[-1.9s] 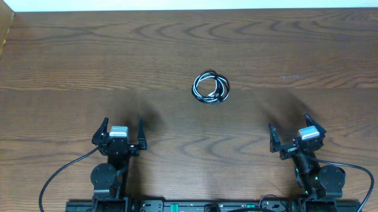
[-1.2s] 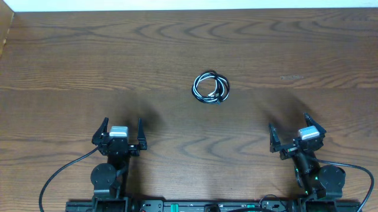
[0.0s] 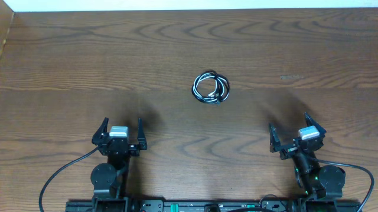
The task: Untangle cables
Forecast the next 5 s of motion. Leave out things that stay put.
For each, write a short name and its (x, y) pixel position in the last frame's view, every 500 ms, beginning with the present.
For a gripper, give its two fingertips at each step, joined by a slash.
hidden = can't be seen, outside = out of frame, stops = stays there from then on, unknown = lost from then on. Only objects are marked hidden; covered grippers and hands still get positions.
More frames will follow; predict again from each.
robot's left gripper: (109, 119)/(140, 121) (109, 119)/(140, 121) (109, 119)/(140, 121) (108, 119)/(139, 121) (111, 120)/(142, 122) (116, 108)/(148, 115) (124, 86)/(154, 94) (147, 84)/(170, 87) (175, 77)/(199, 81) (179, 73)/(197, 73) (183, 79)/(198, 79)
robot's right gripper: (270, 124)/(302, 114) (270, 124)/(302, 114) (270, 124)/(302, 114) (268, 125)/(300, 114) (261, 131)/(290, 116) (264, 126)/(295, 110) (263, 107)/(291, 94) (257, 86)/(282, 74) (258, 84)/(277, 75) (261, 84)/(277, 80) (262, 86)/(279, 82)

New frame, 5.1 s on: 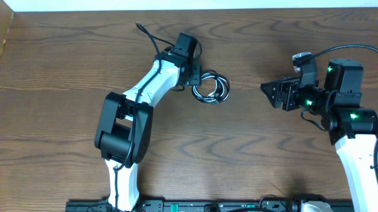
black cable: (211, 87) (211, 87) (214, 86) (223, 81) (232, 77) (225, 74) (233, 80) (248, 90) (258, 98) (260, 99) (261, 101)
white cable: (211, 88) (211, 88) (214, 86) (222, 83) (230, 79) (223, 76) (231, 81) (248, 92) (259, 100) (262, 101) (265, 103)
robot's left gripper: (184, 79)/(199, 79) (188, 79)/(199, 80) (192, 85)/(199, 85) (195, 85)/(196, 85) (218, 68)/(219, 68) (206, 66)/(207, 66) (213, 72)/(214, 72) (190, 63)/(191, 63) (173, 59)/(174, 59) (208, 66)/(221, 68) (249, 84)/(262, 90)
robot's right gripper: (261, 86)/(279, 82) (260, 86)/(278, 83) (261, 86)/(278, 83) (262, 80)/(278, 77) (261, 70)/(275, 69) (235, 77)/(244, 77) (245, 88)/(250, 91) (260, 101)/(263, 102) (266, 99)/(276, 104) (276, 72)/(291, 80) (284, 79)/(300, 87)

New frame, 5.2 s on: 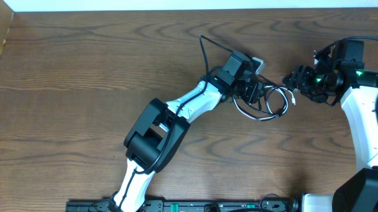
black cable: (262, 101) (262, 101) (262, 101) (259, 107) (234, 95) (220, 96) (212, 96) (209, 91) (206, 92) (200, 92) (197, 94)
white cable: (266, 103) (266, 103) (266, 103) (262, 110) (228, 108) (215, 97) (205, 95) (195, 101) (193, 98) (187, 102) (186, 102)
robot's left gripper: (253, 85)/(266, 92) (260, 85)/(269, 95) (258, 85)/(267, 95) (256, 95)/(257, 96) (245, 83)/(246, 84) (225, 56)/(226, 57) (204, 14)/(205, 14) outside outside outside outside
robot's right gripper: (284, 80)/(300, 88) (283, 83)/(299, 92) (283, 87)/(299, 96) (282, 88)/(299, 96) (276, 81)/(294, 89) (253, 70)/(270, 73) (236, 74)/(252, 74) (218, 78)/(232, 77) (211, 87)/(219, 86) (201, 85)/(211, 84) (199, 87)/(206, 85)

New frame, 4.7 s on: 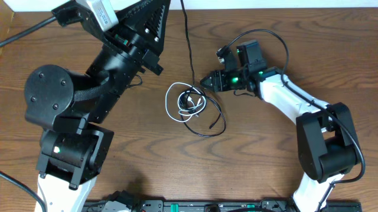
black cable: (200, 92) (194, 95) (221, 65) (234, 73) (221, 91) (208, 105) (206, 113) (208, 115) (209, 117) (211, 118) (207, 112)
white cable: (187, 102) (185, 102) (239, 74) (276, 82) (256, 89) (235, 91) (231, 92) (232, 92) (232, 92) (233, 92) (226, 84)
robot's left gripper: outside outside outside (89, 31)/(91, 30) (92, 50)/(93, 49) (105, 58)/(110, 57) (161, 61)/(180, 63) (202, 84)/(215, 84) (210, 93)/(218, 93) (217, 98)/(221, 98) (218, 87)/(219, 87)
robot's right gripper: (202, 82)/(211, 81) (199, 92)/(199, 92) (249, 71)/(249, 71) (303, 82)/(303, 82) (299, 64)/(299, 64) (304, 54)/(304, 54) (302, 54)/(307, 56) (301, 57)/(308, 60) (299, 62)/(307, 65) (298, 62)/(308, 66) (295, 62)/(309, 66)

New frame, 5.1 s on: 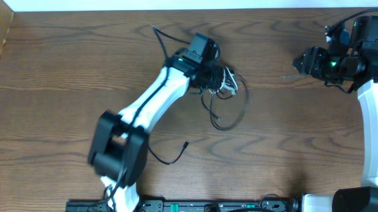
black cable: (206, 111) (207, 105) (209, 99) (210, 93) (211, 88) (211, 82) (205, 79) (202, 83) (202, 86) stops
white cable: (224, 82) (228, 80) (232, 78) (233, 79) (230, 83) (227, 87) (219, 92) (213, 94) (211, 94) (213, 94) (215, 78)
robot's left gripper: (220, 80)/(221, 80) (231, 67)/(232, 68) (233, 60)/(233, 60) (232, 57)/(232, 58) (196, 36)/(197, 36) (191, 34)/(191, 34) (187, 31)/(188, 32) (181, 40)/(182, 40) (171, 54)/(172, 54) (164, 58)/(165, 58) (157, 59)/(158, 59)
robot's right gripper: (294, 61)/(310, 67) (270, 54)/(285, 56) (237, 59)/(249, 60) (235, 65)/(245, 67) (271, 71)/(279, 74) (249, 64)/(262, 67) (219, 78)/(229, 81) (213, 69)/(216, 70) (221, 76)/(234, 81) (209, 80)/(211, 80) (230, 47)/(230, 47)

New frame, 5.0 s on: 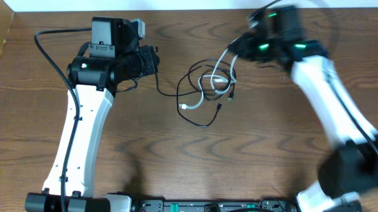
black cable: (199, 88) (221, 90) (213, 102) (213, 105) (214, 108) (214, 111) (214, 111) (214, 112) (214, 112) (212, 105) (206, 87)
white cable: (215, 78) (288, 67) (317, 65) (318, 69) (319, 73) (320, 77) (300, 86) (284, 102) (275, 118) (268, 109) (257, 82)
robot's left gripper: (157, 59)/(158, 59) (137, 62)/(138, 61) (102, 67)/(103, 66) (92, 68)/(94, 68) (69, 75)/(70, 74) (97, 70)/(99, 70) (126, 71)/(140, 71) (129, 71)/(143, 71) stops
robot's right gripper: (230, 47)/(230, 47) (331, 28)/(331, 28) outside outside outside outside (341, 35)/(341, 36) (287, 61)/(307, 70) (241, 100)/(259, 103) (232, 106)/(244, 109) (235, 96)/(235, 96)

